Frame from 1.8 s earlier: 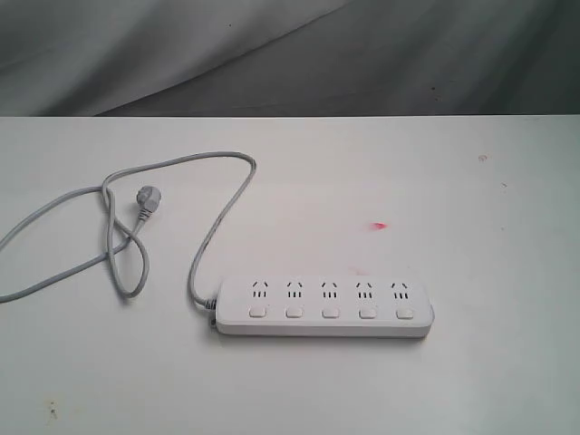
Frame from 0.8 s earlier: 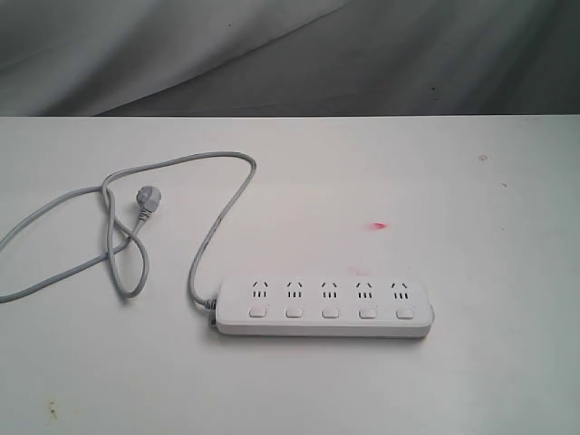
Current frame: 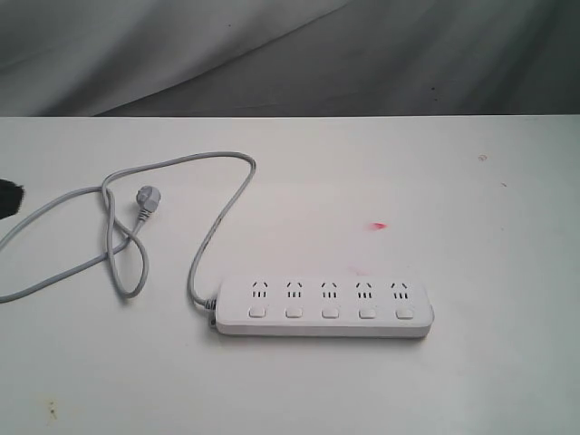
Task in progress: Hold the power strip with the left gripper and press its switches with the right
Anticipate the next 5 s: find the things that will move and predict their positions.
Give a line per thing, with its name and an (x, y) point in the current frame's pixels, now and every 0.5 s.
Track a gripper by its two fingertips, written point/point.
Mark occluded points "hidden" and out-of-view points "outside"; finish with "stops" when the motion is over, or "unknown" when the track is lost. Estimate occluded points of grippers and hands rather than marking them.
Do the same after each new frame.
robot's left gripper: (23, 196)/(23, 196) (173, 232)/(173, 232) (201, 263)/(202, 276) (207, 253)/(207, 322) (224, 250)/(225, 328) (230, 268)/(230, 341) (230, 282)/(229, 354) (232, 280)/(233, 350) (235, 281)/(236, 352) (234, 286)/(235, 339) (234, 286)/(235, 339)

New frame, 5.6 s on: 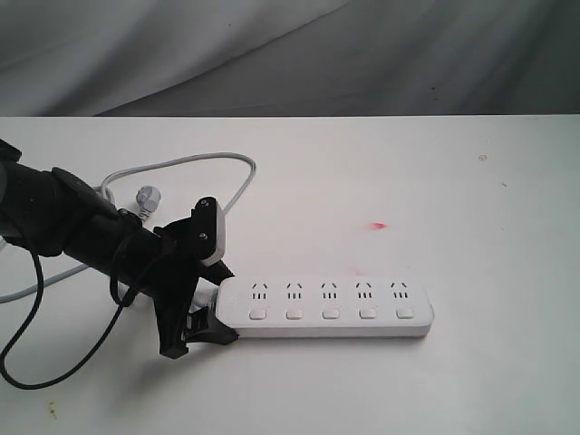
robot's right gripper: outside outside (476, 112)/(476, 112) (338, 207)/(338, 207) (267, 247)/(267, 247) (260, 259)/(266, 236) (256, 289)/(266, 245) (248, 301)/(253, 257) (249, 298)/(254, 254) (247, 312)/(252, 267) (248, 312)/(252, 268)

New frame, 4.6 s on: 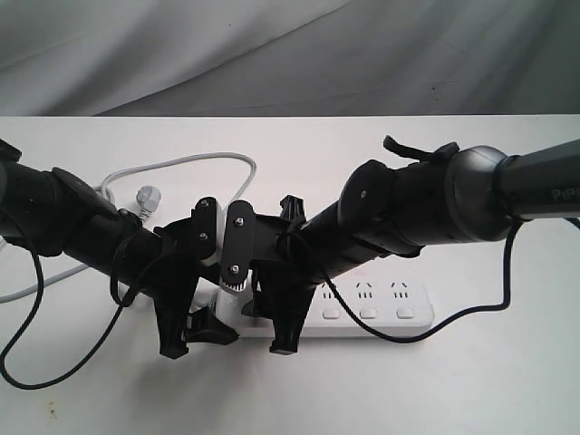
robot's right gripper: (247, 312)/(252, 268) (248, 312)/(252, 268) (249, 312)/(252, 269) (260, 318)/(261, 274) (262, 288)/(263, 243) (279, 294)/(280, 250) (284, 304)/(283, 260) (292, 315)/(290, 270) (294, 315)/(292, 271) (292, 317)/(290, 273) (288, 288)/(288, 243)

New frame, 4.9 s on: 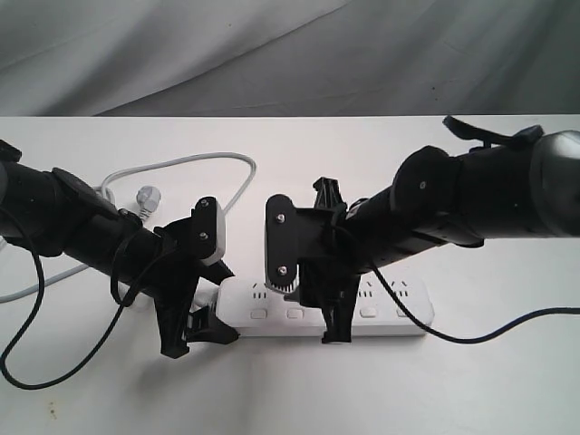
robot's right gripper: (288, 298)/(287, 253) (318, 295)/(319, 251) (322, 311)/(321, 267) (323, 311)/(322, 268) (329, 308)/(327, 264) (347, 282)/(350, 237) (361, 297)/(364, 252) (363, 300)/(365, 257) (363, 302)/(365, 259) (363, 310)/(366, 267) (363, 313)/(365, 270)

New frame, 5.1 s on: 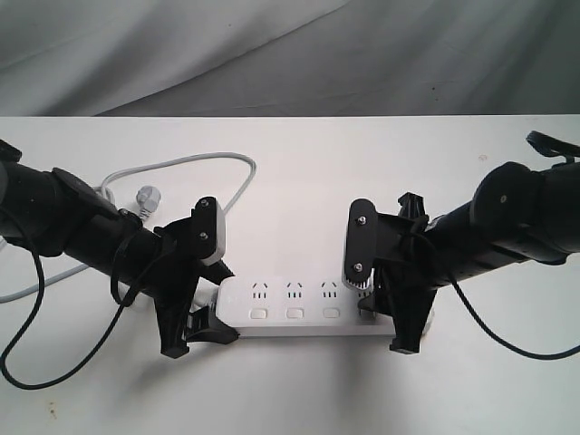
robot's right gripper: (362, 313)/(365, 270) (366, 321)/(369, 278) (381, 286)/(388, 242) (402, 301)/(409, 258) (403, 312)/(408, 270) (402, 318)/(408, 276) (402, 304)/(409, 262) (405, 269)/(408, 253) (434, 204)/(434, 204) (556, 186)/(556, 186) outside

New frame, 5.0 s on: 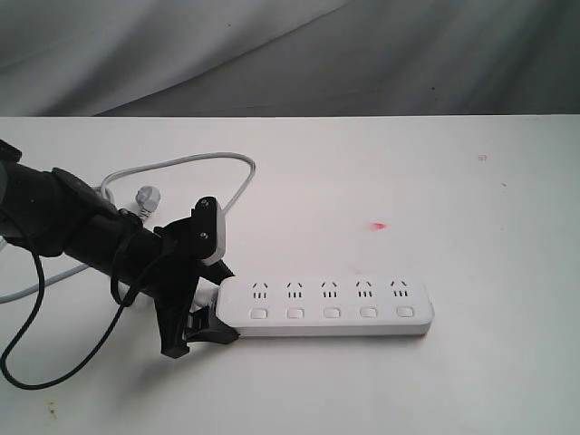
robot's left gripper: (234, 285)/(236, 339) (234, 285)/(236, 339) (234, 285)/(236, 339) (234, 285)/(236, 339) (234, 285)/(236, 339) (234, 285)/(236, 339) (232, 287)/(233, 342) (222, 236)/(220, 297) (173, 128)/(200, 197) outside/(38, 100) outside

